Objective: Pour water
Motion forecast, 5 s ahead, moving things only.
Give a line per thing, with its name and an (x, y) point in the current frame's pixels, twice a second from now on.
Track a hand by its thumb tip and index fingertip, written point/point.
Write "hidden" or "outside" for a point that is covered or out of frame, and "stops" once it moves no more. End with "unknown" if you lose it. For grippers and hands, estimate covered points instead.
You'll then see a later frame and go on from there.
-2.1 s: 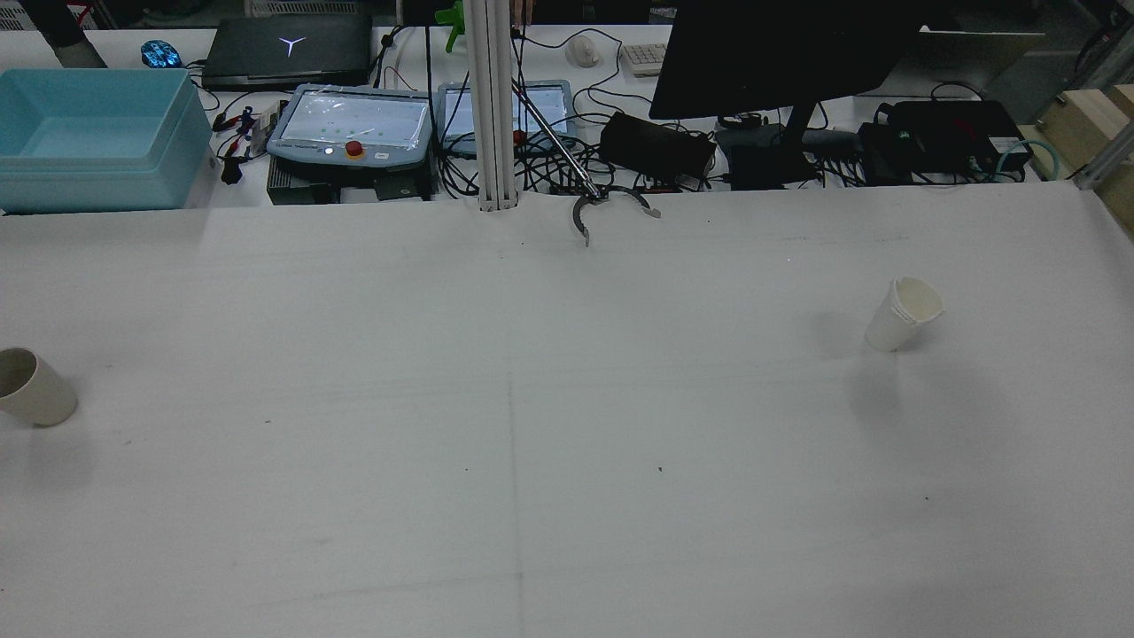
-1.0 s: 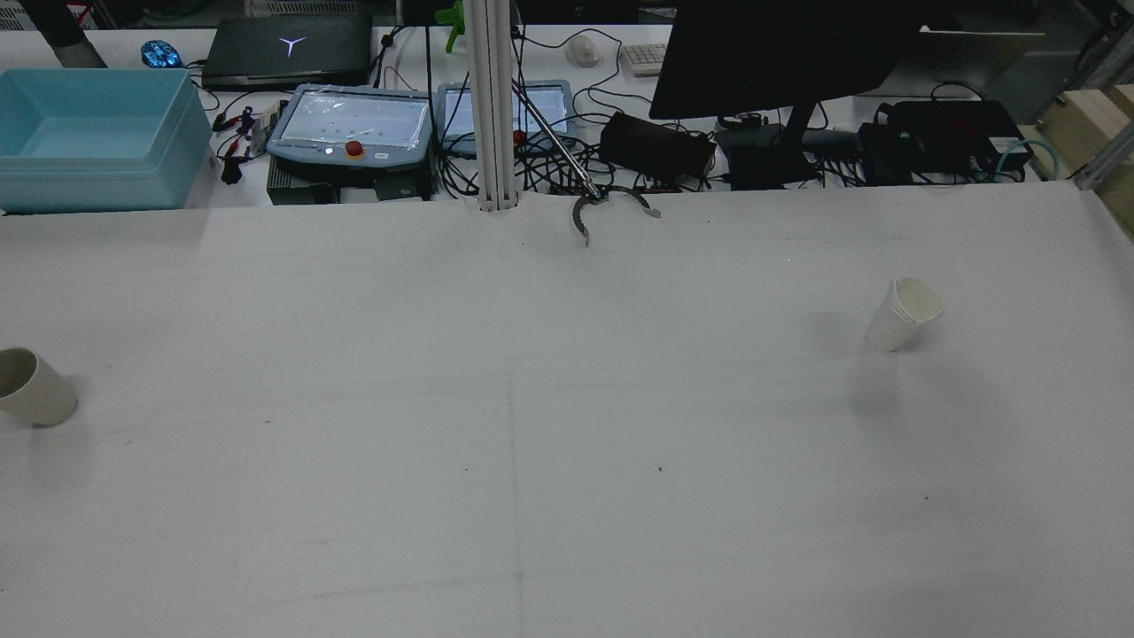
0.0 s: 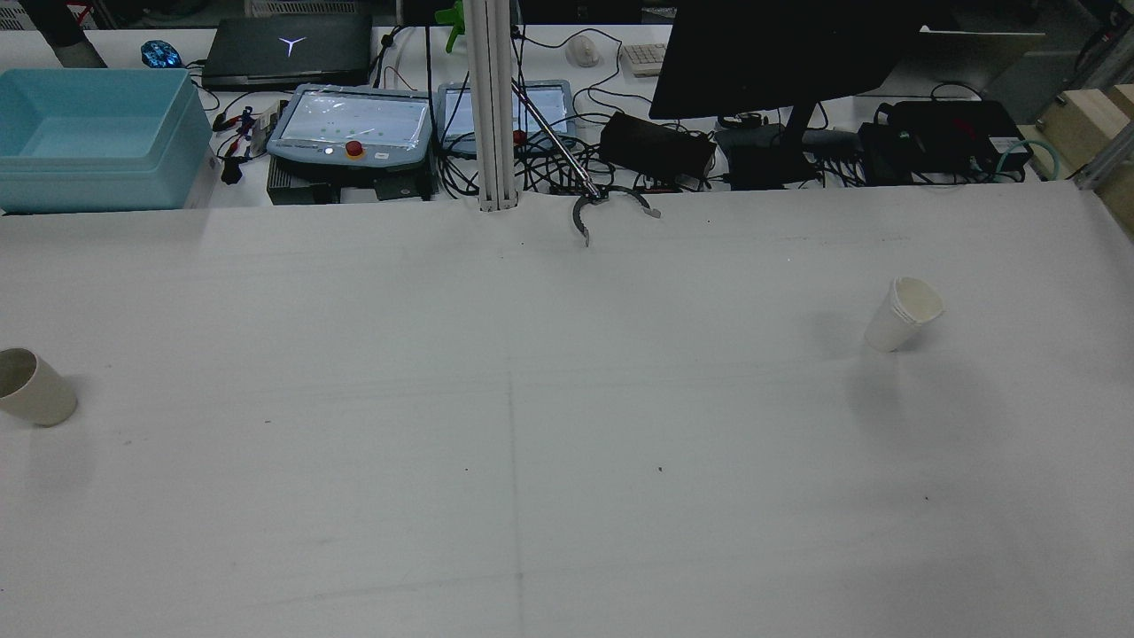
beige paper cup: (34, 386) (34, 386) (34, 386) (34, 386) (35, 383) (37, 378) (40, 372) (45, 361) (79, 345) stops
left robot hand: outside outside outside outside outside outside (58, 419)/(74, 302) (69, 408)/(85, 295) (116, 378)/(134, 286) (128, 370)/(145, 285) (126, 370)/(144, 285)
right robot hand: outside (1093, 252)/(1084, 174) (1085, 255)/(1076, 179) (1083, 258)/(1075, 181) (1084, 260)/(1077, 184) (1087, 263)/(1080, 189) (1092, 265)/(1085, 192) (1104, 261)/(1097, 188) (1085, 278)/(1076, 212) (1013, 308)/(996, 236) (975, 323)/(954, 250)

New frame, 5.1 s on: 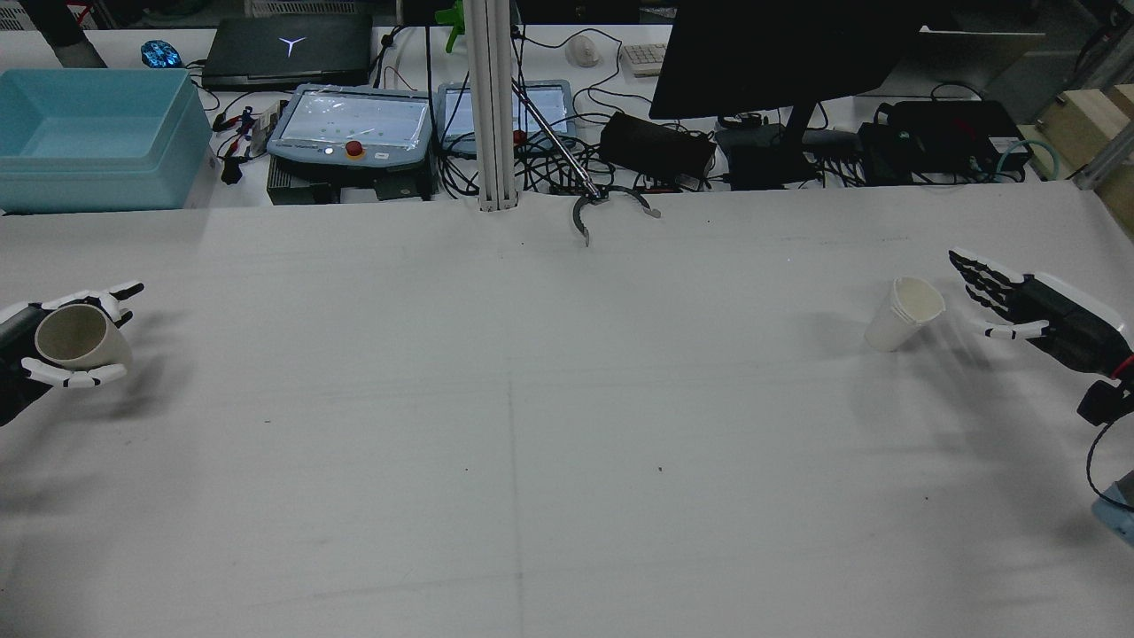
beige paper cup: (82, 340) (75, 341) (68, 342) (65, 343) (63, 343) (93, 344) (292, 348) (486, 337) (525, 326) (536, 315) (534, 308)
white paper cup: (904, 314) (904, 314) (904, 314) (905, 307) (906, 298) (910, 271) (929, 143) (804, 53) (739, 81) (693, 129) (672, 168)
left robot hand: (126, 370)/(144, 285) (119, 370)/(136, 285) (112, 369)/(128, 285) (108, 370)/(125, 285) (106, 371)/(125, 285) (135, 374)/(153, 287) (329, 384)/(344, 302) (517, 375)/(527, 302) (556, 363)/(563, 293) (567, 352)/(572, 282) (566, 346)/(571, 277)
right robot hand: (971, 324)/(950, 252) (947, 328)/(927, 255) (923, 332)/(905, 259) (918, 329)/(892, 254) (921, 323)/(882, 244) (925, 297)/(875, 216) (939, 168)/(885, 91) (817, 70)/(765, 13) (752, 99)/(696, 39) (705, 149)/(643, 82) (682, 188)/(616, 113)

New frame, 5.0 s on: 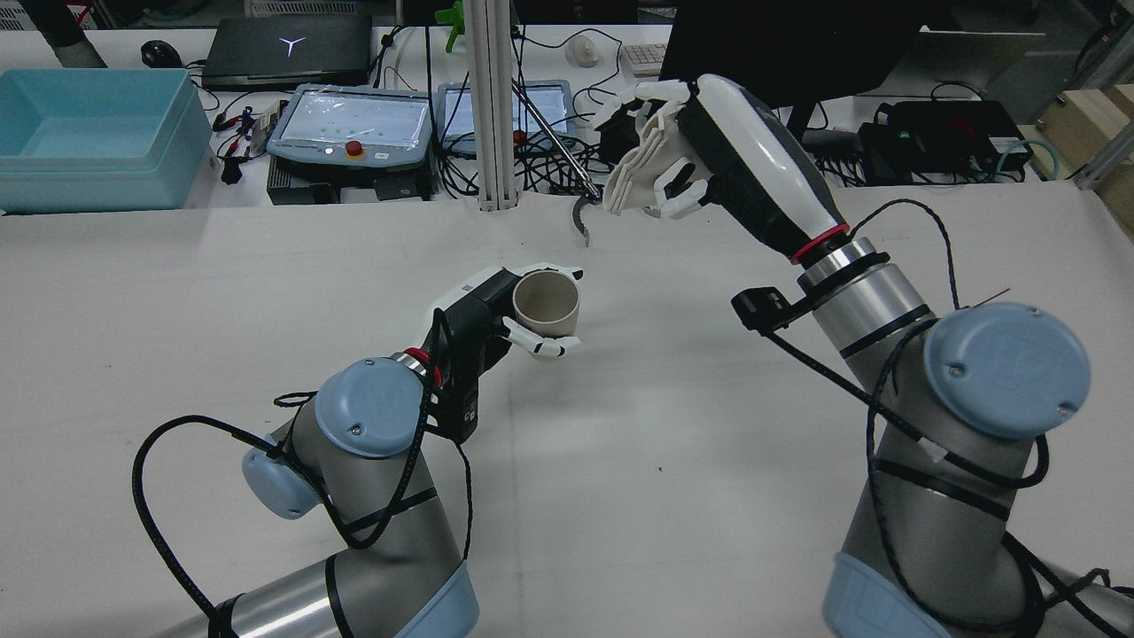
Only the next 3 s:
beige paper cup: (546, 305) (391, 335) (237, 336) (157, 336) (117, 350) (86, 362) (74, 367)
white paper cup: (650, 174) (899, 129) (1049, 165) (1042, 236) (1023, 264) (981, 259) (836, 280)
left robot hand: (578, 342)/(581, 273) (425, 373)/(441, 303) (273, 368)/(298, 298) (195, 366)/(222, 295) (156, 379)/(184, 307) (125, 387)/(149, 316) (112, 381)/(129, 308)
right robot hand: (661, 195)/(594, 121) (903, 143)/(858, 53) (1052, 173)/(1025, 80) (1040, 240)/(1015, 171) (1030, 265)/(1016, 193) (1036, 257)/(1050, 165) (1022, 248)/(1056, 158)

